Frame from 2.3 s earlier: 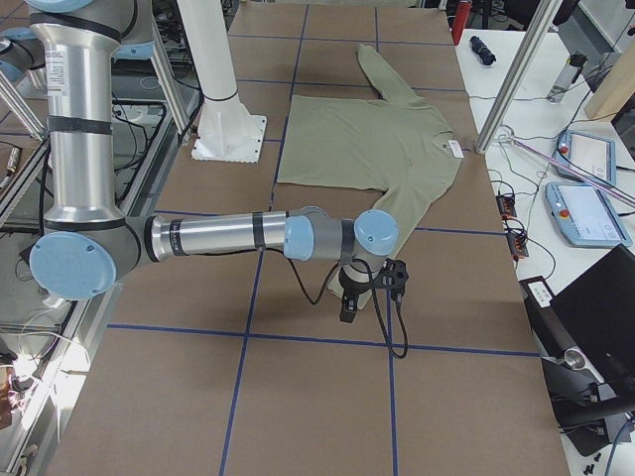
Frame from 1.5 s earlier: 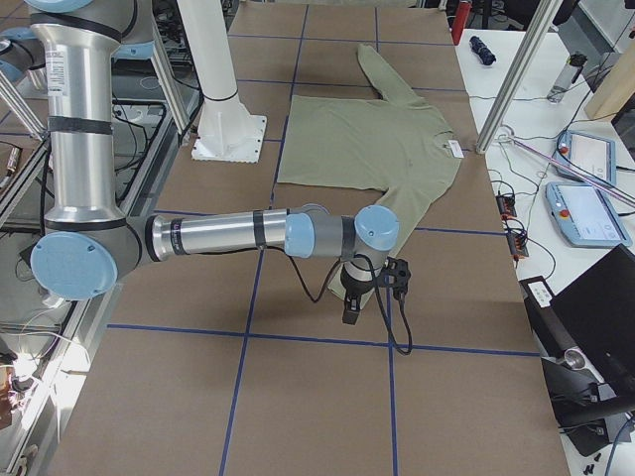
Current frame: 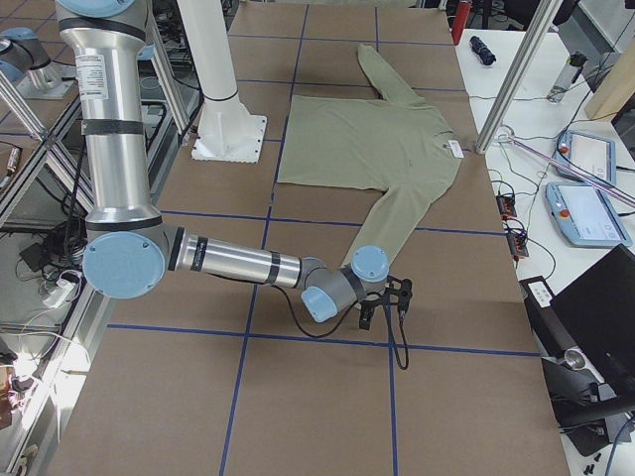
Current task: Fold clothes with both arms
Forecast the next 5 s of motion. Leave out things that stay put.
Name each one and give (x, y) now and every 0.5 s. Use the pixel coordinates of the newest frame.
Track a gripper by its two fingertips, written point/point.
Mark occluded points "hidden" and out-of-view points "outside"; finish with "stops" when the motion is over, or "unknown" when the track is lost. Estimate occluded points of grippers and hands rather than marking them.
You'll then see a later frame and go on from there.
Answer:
olive green long-sleeve shirt: (369, 154) (369, 154) (369, 154) (369, 152) (369, 150) (369, 146) (369, 141) stops
robot's left gripper: outside outside outside outside outside outside outside outside outside (364, 5)/(362, 8) (366, 28)/(366, 32)
robot's right gripper: (372, 294)/(367, 322) (372, 290)/(365, 315) (369, 293)/(363, 313) (365, 299)/(365, 299) (367, 255)/(367, 256) (386, 174)/(385, 175) (402, 110)/(402, 110) (390, 90)/(390, 90) (389, 80)/(387, 85) (388, 67)/(381, 86) (387, 91)/(377, 112)

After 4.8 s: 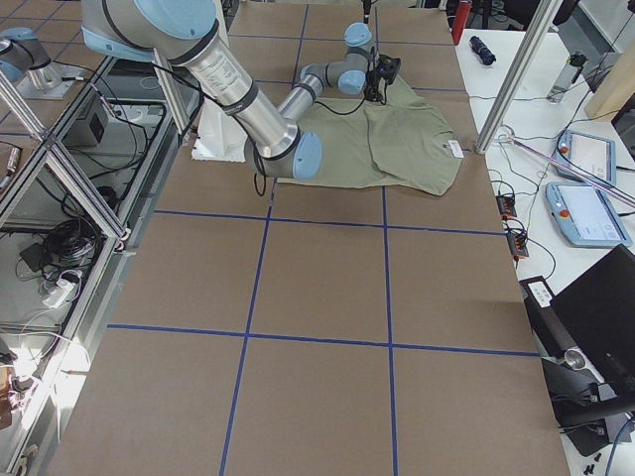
robot's left gripper: (365, 22)/(365, 25) (369, 36)/(370, 41) (373, 39)/(374, 44) (373, 40)/(374, 46) (371, 43)/(372, 49) (370, 45)/(370, 50) (369, 45)/(370, 51) (369, 46)/(369, 51) (368, 47)/(368, 51) (369, 50)/(369, 50) (375, 48)/(375, 48)
robot's right gripper: (386, 81)/(377, 101) (388, 108)/(377, 129) (388, 114)/(377, 136) stops

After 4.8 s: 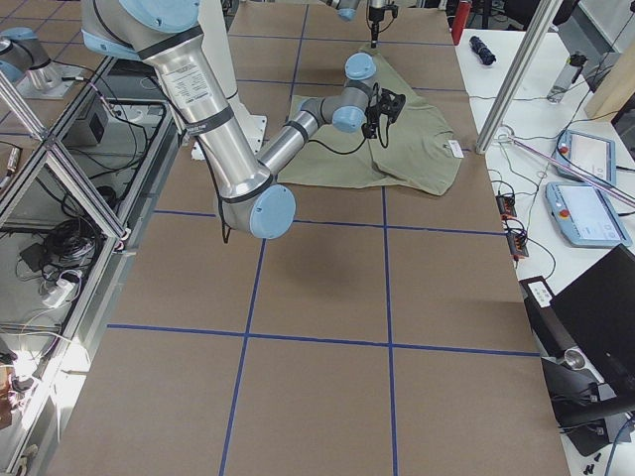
robot's left gripper: (372, 49)/(372, 49) (382, 47)/(382, 47) (385, 80)/(385, 80) (387, 137)/(387, 137) (381, 151)/(385, 152) (371, 128)/(377, 128) (357, 97)/(359, 97) (350, 89)/(351, 90) stops
robot's right gripper: (386, 116)/(375, 137) (387, 127)/(376, 149) (389, 158)/(380, 181) (388, 182)/(380, 207) (388, 185)/(380, 209) (378, 177)/(370, 201) (341, 152)/(331, 174) (306, 154)/(293, 172) (295, 164)/(282, 180) (292, 171)/(280, 184) (288, 176)/(279, 185)

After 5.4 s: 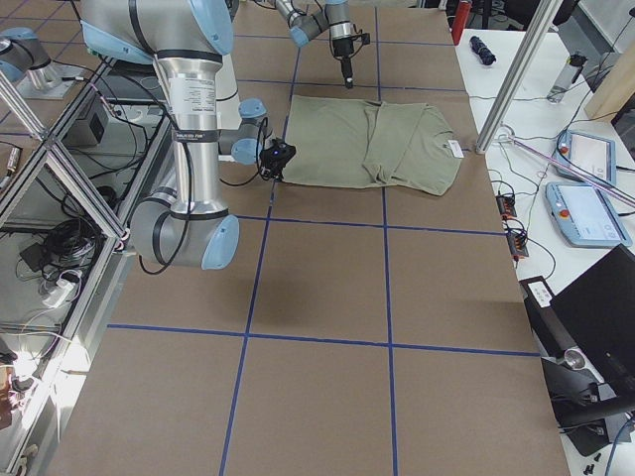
robot's left gripper: (349, 89)/(350, 90) (340, 88)/(344, 91) (315, 94)/(319, 100) (304, 95)/(308, 102) (300, 93)/(305, 101) (294, 95)/(299, 103) (294, 96)/(298, 102) (294, 96)/(297, 102) (295, 98)/(295, 99) (282, 90)/(283, 90) (278, 78)/(278, 78)
robot's right gripper: (281, 179)/(280, 180) (280, 169)/(280, 170) (282, 170)/(281, 170) (281, 170)/(281, 170) (282, 169)/(281, 170) (282, 169)/(281, 170) (282, 168)/(282, 169) (282, 168)/(282, 169) (282, 169)/(282, 169) (274, 171)/(273, 172) (276, 161)/(275, 161)

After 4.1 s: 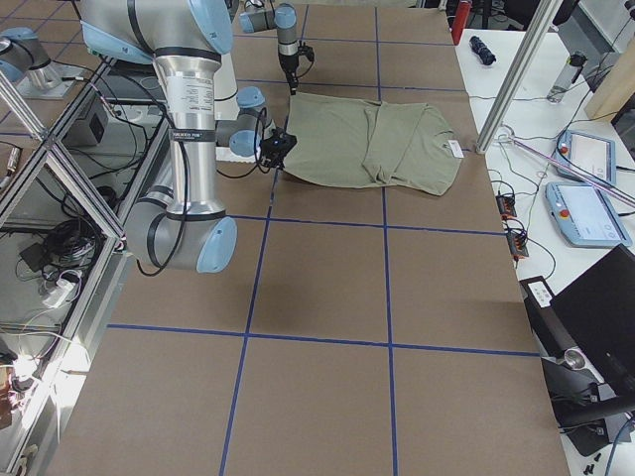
olive green long-sleeve shirt: (368, 143) (371, 143) (375, 143) (378, 144) (386, 144) (390, 145) stops
robot's left gripper: (293, 96)/(293, 96) (278, 88)/(279, 88) (283, 75)/(284, 75) (330, 71)/(330, 71) (371, 79)/(372, 79) (400, 87)/(400, 87) (408, 91)/(408, 92) stops
robot's right gripper: (282, 169)/(281, 169) (269, 171)/(269, 172) (284, 157)/(283, 158) (327, 158)/(327, 159) (376, 170)/(376, 171) (408, 182)/(408, 182) (419, 184)/(419, 185) (423, 187)/(423, 188) (426, 180)/(423, 185) (400, 175)/(395, 185) (363, 178)/(353, 190)

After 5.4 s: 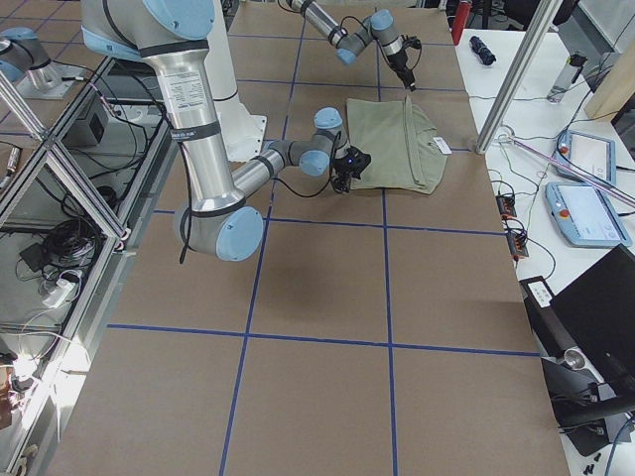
olive green long-sleeve shirt: (394, 145) (394, 145) (394, 145) (389, 147) (377, 152) (357, 158) (336, 165) (323, 169) stops
robot's left gripper: (407, 88)/(413, 92) (407, 88)/(412, 92) (407, 88)/(412, 91) (406, 88)/(412, 91) (404, 87)/(409, 90) (388, 86)/(394, 88) (368, 91)/(375, 91) (344, 105)/(352, 107) (332, 114)/(340, 118) stops
robot's right gripper: (358, 180)/(347, 191) (357, 179)/(346, 191) (354, 186)/(351, 190) (355, 179)/(355, 179) (312, 169)/(312, 170) (249, 167)/(249, 167) (260, 156)/(247, 167) (314, 141)/(298, 157) (339, 145)/(324, 161) (343, 146)/(328, 162) (344, 146)/(329, 162)

